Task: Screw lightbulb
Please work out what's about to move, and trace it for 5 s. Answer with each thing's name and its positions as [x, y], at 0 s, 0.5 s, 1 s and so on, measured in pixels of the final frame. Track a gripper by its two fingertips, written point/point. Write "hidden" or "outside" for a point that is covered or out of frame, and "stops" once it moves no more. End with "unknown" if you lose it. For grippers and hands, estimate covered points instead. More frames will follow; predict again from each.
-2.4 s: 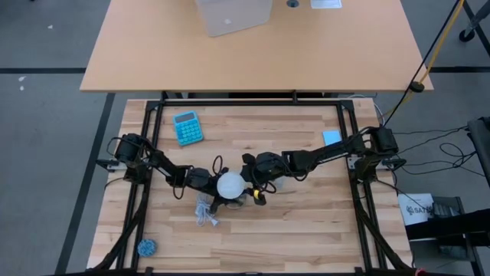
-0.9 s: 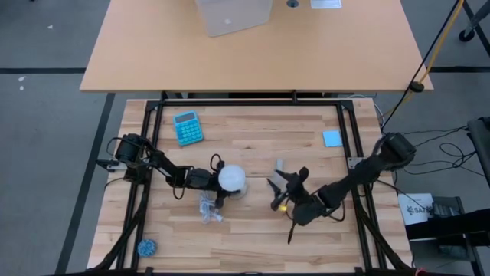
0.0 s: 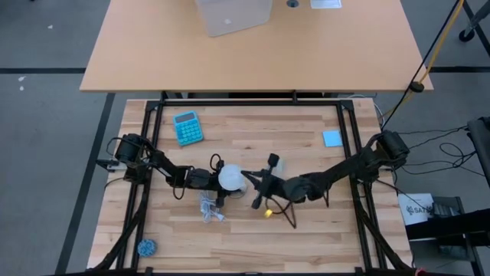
robot's right gripper: [242, 172]/[242, 172] [239, 173]/[239, 173] [240, 175]/[240, 175] [242, 178]/[242, 178] [239, 179]/[239, 179] [232, 168]/[232, 168] [234, 178]/[234, 178] [232, 169]/[232, 169] [236, 180]/[236, 180] [232, 177]/[232, 177] [232, 178]/[232, 178]

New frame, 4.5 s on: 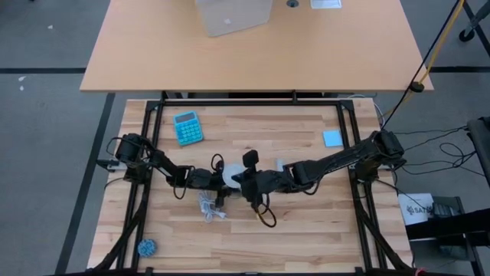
white globe lightbulb: [235, 176] [233, 174] [234, 172] [234, 172] [235, 172] [234, 172] [235, 172] [235, 172] [234, 171] [237, 164] [238, 164]
round metal lamp socket base: [235, 188] [234, 188] [234, 187] [234, 188] [235, 187] [234, 188] [235, 188] [235, 188] [236, 184] [237, 178] [238, 178]
robot's left gripper: [240, 181]/[240, 190] [240, 181]/[240, 189] [240, 181]/[240, 189] [240, 181]/[240, 189] [240, 181]/[240, 189] [240, 181]/[240, 190] [240, 182]/[240, 190] [240, 183]/[240, 191] [240, 178]/[241, 187] [240, 168]/[242, 177] [240, 171]/[242, 180]
robot's right gripper: [232, 177]/[232, 177] [232, 178]/[232, 178] [232, 183]/[232, 183] [231, 162]/[231, 162] [234, 175]/[234, 175] [233, 164]/[233, 164] [239, 160]/[239, 160] [255, 156]/[255, 156] [260, 168]/[260, 168] stops

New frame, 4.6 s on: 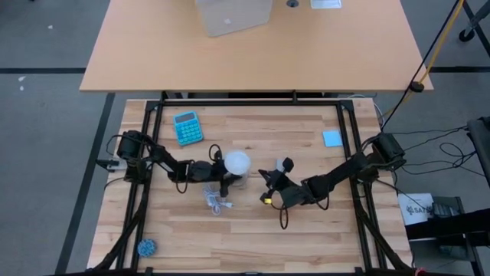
robot's left gripper: [240, 168]/[242, 177] [240, 171]/[241, 181] [240, 174]/[241, 183] [243, 173]/[244, 183] [243, 175]/[244, 184] [242, 177]/[243, 186] [236, 173]/[237, 182] [236, 176]/[236, 186] [235, 174]/[236, 189] [228, 169]/[229, 185] [220, 169]/[221, 179]
robot's right gripper: [259, 171]/[259, 171] [259, 170]/[259, 170] [254, 180]/[254, 178] [242, 183]/[247, 174] [232, 178]/[238, 169] [232, 177]/[238, 169] [233, 179]/[238, 170] [233, 181]/[238, 172] [233, 181]/[239, 172] [234, 181]/[239, 172] [237, 186]/[242, 177]

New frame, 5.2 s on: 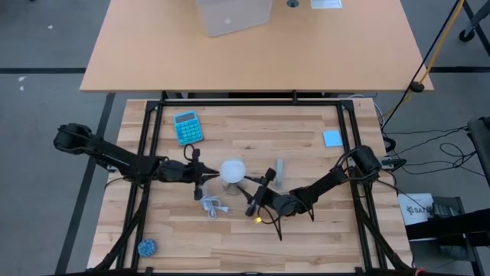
robot's left gripper: [220, 172]/[220, 175] [220, 170]/[220, 170] [221, 168]/[221, 168] [221, 176]/[221, 176] [218, 177]/[218, 177] [220, 164]/[220, 164] [220, 167]/[220, 167] [220, 182]/[220, 182] [218, 180]/[218, 180] [218, 167]/[218, 167] [216, 175]/[216, 175]
robot's right gripper: [238, 185]/[243, 176] [242, 180]/[242, 180] [243, 175]/[243, 175] [243, 169]/[243, 169] [243, 166]/[243, 166] [243, 178]/[243, 178] [242, 176]/[242, 176] [244, 169]/[244, 169] [245, 176]/[245, 176] [239, 180]/[239, 180] [240, 175]/[240, 175]

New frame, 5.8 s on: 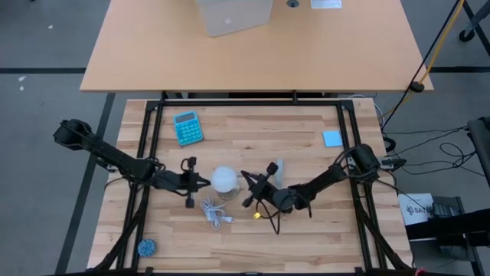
robot's left gripper: [213, 184]/[213, 184] [211, 180]/[211, 180] [211, 181]/[211, 181] [207, 173]/[207, 173] [207, 174]/[207, 174] [208, 174]/[208, 174] [209, 172]/[209, 172] [210, 175]/[210, 175] [210, 183]/[210, 183] [210, 176]/[210, 176] [210, 177]/[210, 177]
robot's right gripper: [242, 171]/[242, 171] [243, 182]/[243, 182] [237, 190]/[237, 190] [233, 191]/[233, 191] [231, 187]/[231, 187] [231, 187]/[231, 187] [231, 188]/[231, 188] [232, 186]/[232, 186] [234, 182]/[234, 182] [234, 187]/[234, 187] [235, 183]/[235, 183]

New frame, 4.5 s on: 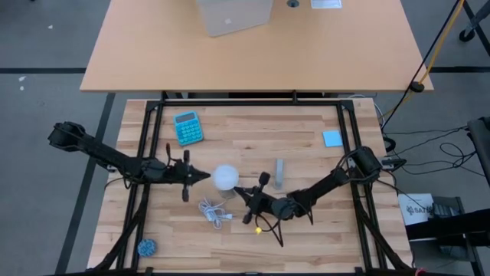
robot's left gripper: [210, 176]/[210, 176] [210, 177]/[210, 177] [210, 179]/[210, 179] [210, 178]/[210, 178] [211, 172]/[211, 172] [213, 174]/[213, 174] [212, 181]/[212, 181] [212, 185]/[212, 185] [212, 176]/[212, 176] [211, 176]/[211, 178] [211, 177]/[211, 183]
robot's right gripper: [234, 187]/[234, 187] [235, 183]/[235, 183] [235, 178]/[235, 178] [235, 181]/[235, 181] [236, 184]/[236, 184] [235, 179]/[235, 179] [237, 173]/[237, 173] [239, 169]/[239, 169] [239, 188]/[239, 188] [229, 191]/[234, 181] [224, 186]/[228, 174]

